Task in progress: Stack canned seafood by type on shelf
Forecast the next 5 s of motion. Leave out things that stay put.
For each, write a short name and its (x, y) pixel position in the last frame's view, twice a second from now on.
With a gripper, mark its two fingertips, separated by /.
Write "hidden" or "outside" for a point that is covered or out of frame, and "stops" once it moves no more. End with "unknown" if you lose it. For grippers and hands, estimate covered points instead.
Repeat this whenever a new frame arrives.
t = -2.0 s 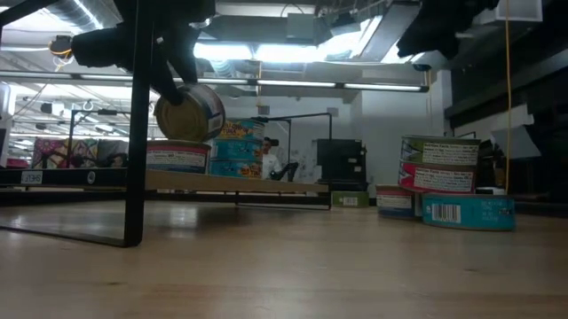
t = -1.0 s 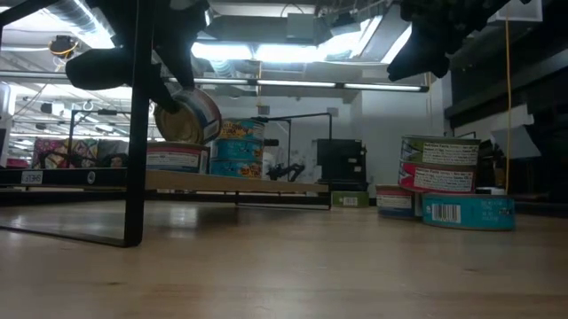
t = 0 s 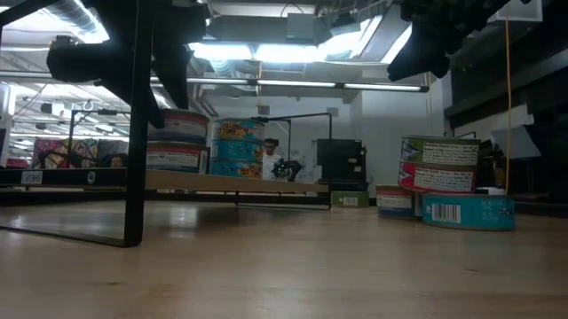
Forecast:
robot's left gripper: (184, 111)/(161, 127) (185, 102)/(163, 116) (187, 71)/(176, 77) (178, 53)/(177, 47) (184, 75)/(185, 67) (181, 82)/(183, 75) stops
robot's right gripper: (388, 64)/(389, 71) (388, 64)/(389, 71) (387, 65)/(388, 72) (385, 71)/(388, 75) (370, 83)/(380, 84) (360, 128)/(364, 127) (362, 156)/(361, 151) (366, 179)/(362, 171) (365, 179)/(360, 171) (365, 188)/(361, 180) (365, 197)/(361, 189)

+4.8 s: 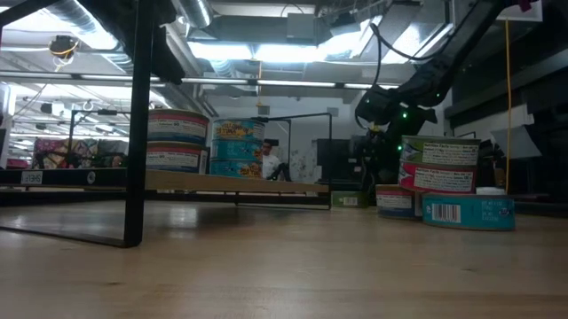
green can: (351, 199) (351, 199) (357, 199) (363, 199) (369, 195) (377, 195) (378, 192) (376, 179) (376, 161) (375, 144) (345, 144)
robot's right gripper: (364, 195)/(360, 187) (366, 196)/(364, 192) (369, 197)/(369, 197) (368, 192)/(368, 192) (369, 178)/(369, 178) (381, 179)/(381, 179) (379, 176)/(379, 176) (382, 153)/(382, 153) (386, 131)/(386, 131) (384, 122)/(384, 122) (360, 104)/(360, 104)

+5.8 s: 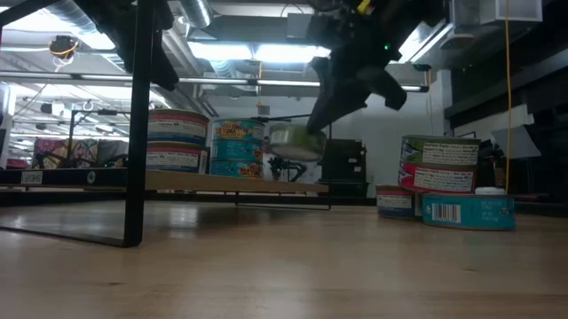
green can: (297, 143) (286, 157) (283, 161) (282, 166) (284, 171) stops
robot's right gripper: (310, 121)/(310, 121) (297, 137)/(297, 137) (295, 141)/(295, 141) (295, 141)/(294, 140) (298, 143)/(291, 138) (314, 138)/(307, 133) (357, 104)/(350, 103) (425, 101)/(416, 104) (441, 115)/(431, 120) (432, 120)/(423, 124) (427, 117)/(418, 123)

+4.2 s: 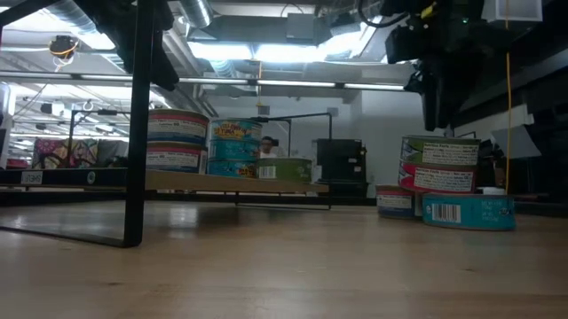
robot's right gripper: (440, 119)/(430, 123) (422, 120)/(415, 125) (428, 119)/(418, 125) (428, 132)/(418, 138) (423, 135)/(422, 135) (423, 135)/(423, 135) (417, 128)/(417, 128) (417, 126)/(417, 126) (419, 124)/(419, 124) (421, 125)/(421, 125) (426, 122)/(426, 122)

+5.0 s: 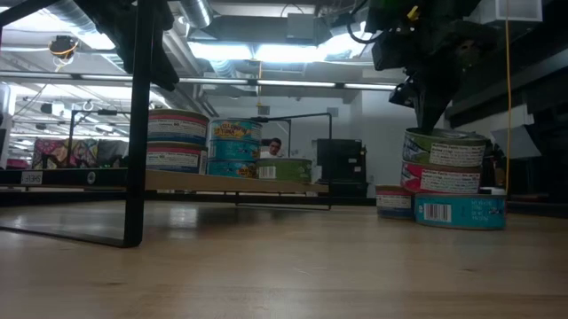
green can: (445, 148) (438, 136) (428, 130) (388, 126) (349, 121) (318, 121) (297, 124) (290, 131) (289, 138) (291, 145) (285, 148)
robot's right gripper: (426, 122)/(426, 122) (421, 107)/(421, 107) (412, 101)/(412, 101) (374, 88)/(374, 88) (348, 87)/(348, 87) (320, 93)/(320, 93) (304, 103)/(304, 103) (297, 111)/(297, 111) (295, 115)/(295, 115) (294, 115)/(295, 117) (302, 111)/(303, 113)

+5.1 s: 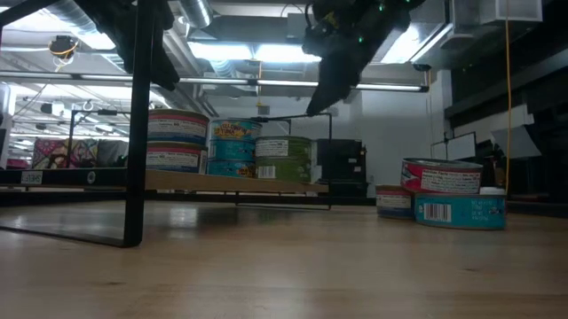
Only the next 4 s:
robot's left gripper: (174, 88)/(178, 81) (192, 66)/(194, 55) (202, 22)/(198, 2) (234, 1)/outside stops
robot's right gripper: (309, 105)/(309, 107) (325, 78)/(324, 81) (348, 78)/(346, 81) (409, 58)/(401, 63) (451, 33)/(442, 40) (436, 76)/(431, 80) (416, 110)/(413, 113) (426, 134)/(422, 144) (447, 145)/(438, 158)

